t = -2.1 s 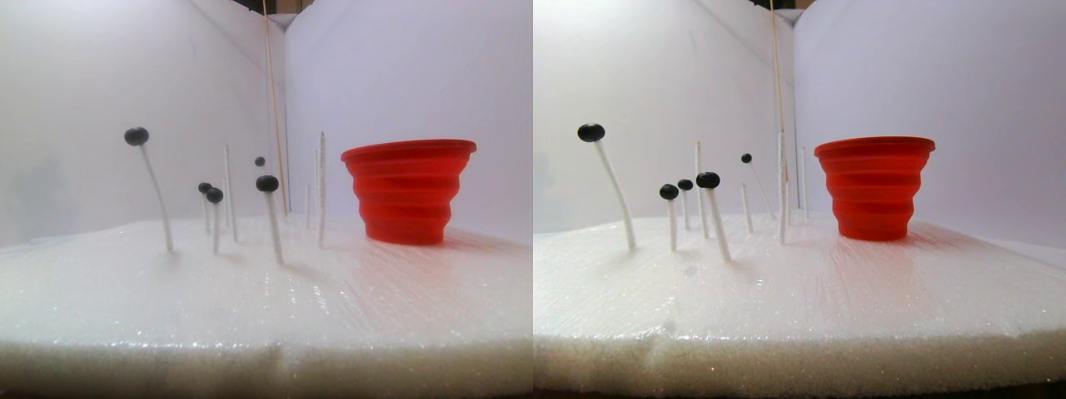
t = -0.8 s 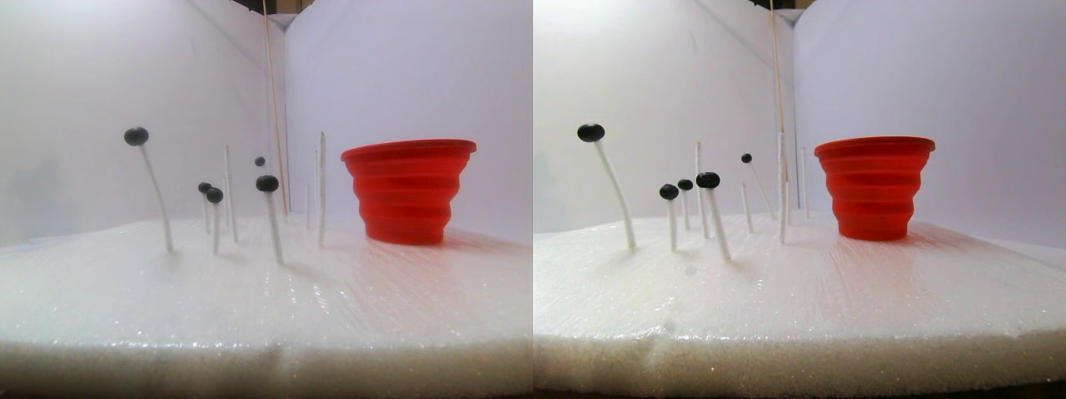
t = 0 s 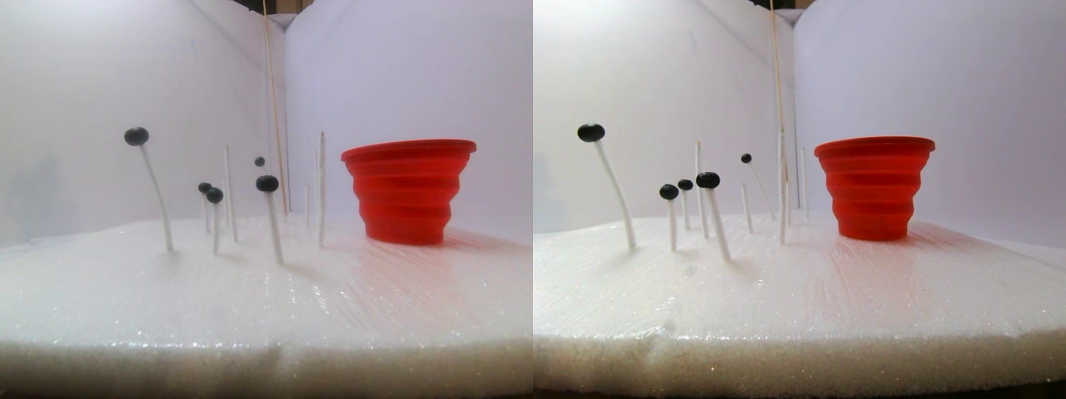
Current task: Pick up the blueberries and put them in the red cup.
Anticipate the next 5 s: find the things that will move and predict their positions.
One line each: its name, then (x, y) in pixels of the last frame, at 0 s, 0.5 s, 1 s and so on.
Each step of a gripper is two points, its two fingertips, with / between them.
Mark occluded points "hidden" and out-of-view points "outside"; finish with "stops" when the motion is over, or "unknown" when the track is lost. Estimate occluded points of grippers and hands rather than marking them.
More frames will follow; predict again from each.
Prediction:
black gripper with pink fingertips: outside outside outside outside outside outside outside outside outside (241, 34)/(278, 30) (250, 76)/(286, 73)

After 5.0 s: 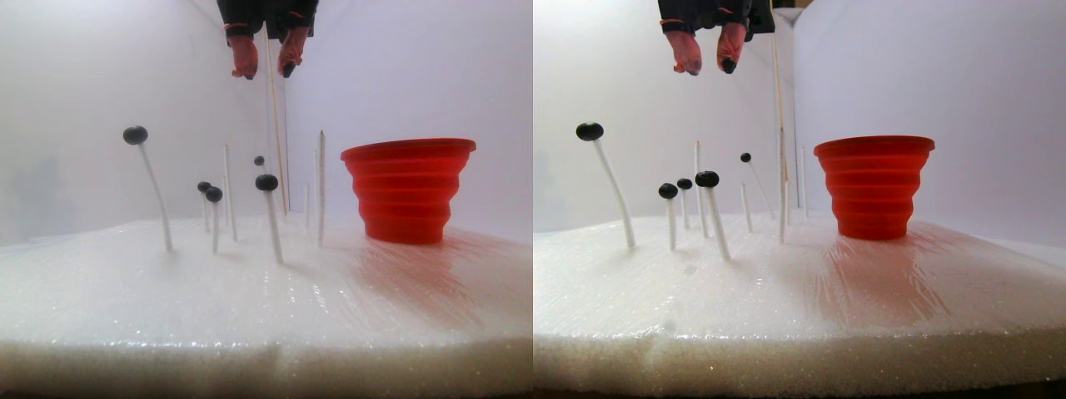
blueberry: (266, 183) (266, 183) (266, 183) (266, 183) (266, 183) (266, 183) (264, 183) (263, 183) (268, 181) (268, 164) (287, 148)
black gripper with pink fingertips: (250, 76)/(286, 73) (253, 103)/(290, 100) (253, 123)/(295, 120) (245, 144)/(288, 140) (239, 160)/(285, 157) (239, 171)/(284, 168) (240, 181)/(283, 178) (242, 191)/(282, 188) (249, 190)/(284, 186) (252, 174)/(285, 170) (272, 158)/(304, 154)

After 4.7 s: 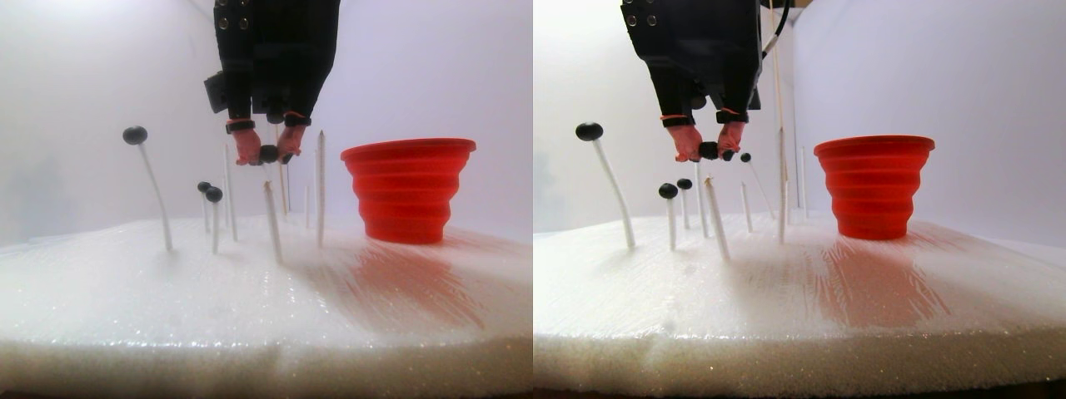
blueberry: (268, 153) (300, 145) (332, 136) (354, 128) (375, 121) (395, 113) hidden hidden hidden hidden hidden
black gripper with pink fingertips: (253, 163)/(285, 160) (284, 155)/(317, 151) (315, 146)/(348, 141) (339, 138)/(370, 133) (360, 131)/(388, 124) (381, 123)/(406, 115) (371, 126)/(404, 117) (346, 111)/(380, 102) (311, 102)/(343, 95) (277, 105)/(308, 100) (243, 111)/(278, 108)

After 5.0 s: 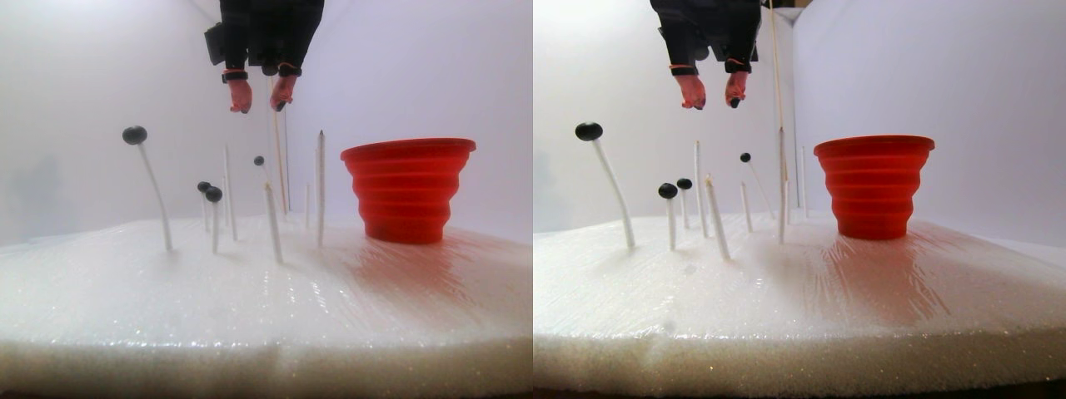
blueberry: (213, 195) (213, 195) (213, 195) (213, 195) (213, 195) (213, 195) (213, 195) (213, 195) (213, 195) (214, 183) (233, 166)
black gripper with pink fingertips: (243, 111)/(278, 108) (217, 121)/(251, 120) (203, 143)/(242, 141) (195, 158)/(235, 156) (192, 172)/(232, 171) (190, 187)/(230, 186) (192, 198)/(230, 196) (196, 202)/(230, 199) (199, 204)/(230, 202) (201, 194)/(230, 191) (218, 176)/(248, 175)

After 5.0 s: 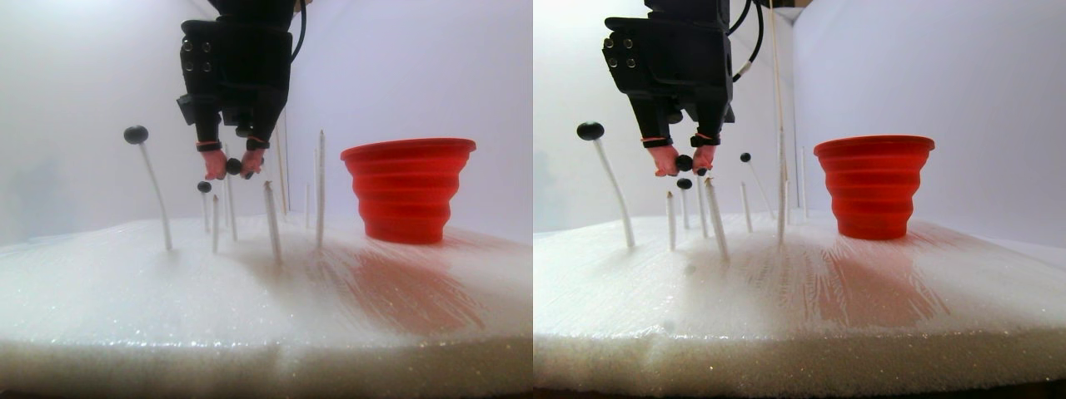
blueberry: (233, 166) (266, 157) (293, 143) (322, 122) (345, 107) (367, 103) hidden hidden hidden hidden hidden
black gripper with pink fingertips: (218, 176)/(248, 175) (252, 167)/(280, 163) (278, 154)/(305, 151) (307, 134)/(334, 129) (331, 120)/(358, 114) (353, 115)/(379, 109) (359, 125)/(388, 117) (345, 129)/(378, 121) (318, 127)/(349, 120) (290, 125)/(320, 120) (266, 113)/(295, 108)

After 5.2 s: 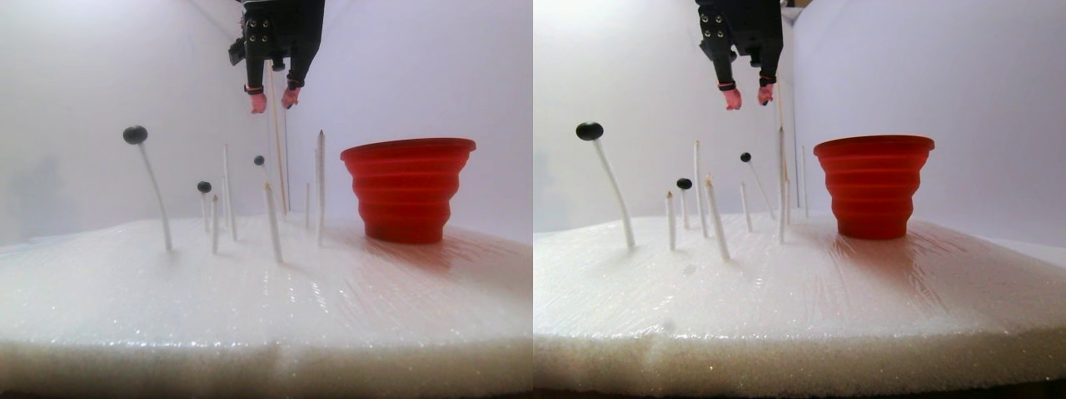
black gripper with pink fingertips: (260, 111)/(288, 106) (255, 135)/(282, 130) (251, 143)/(276, 138) (250, 153)/(273, 148) (247, 160)/(270, 153) (246, 166)/(269, 158) (248, 170)/(270, 163) (251, 170)/(270, 165) (251, 170)/(270, 165) (251, 161)/(270, 156) (251, 151)/(270, 146)

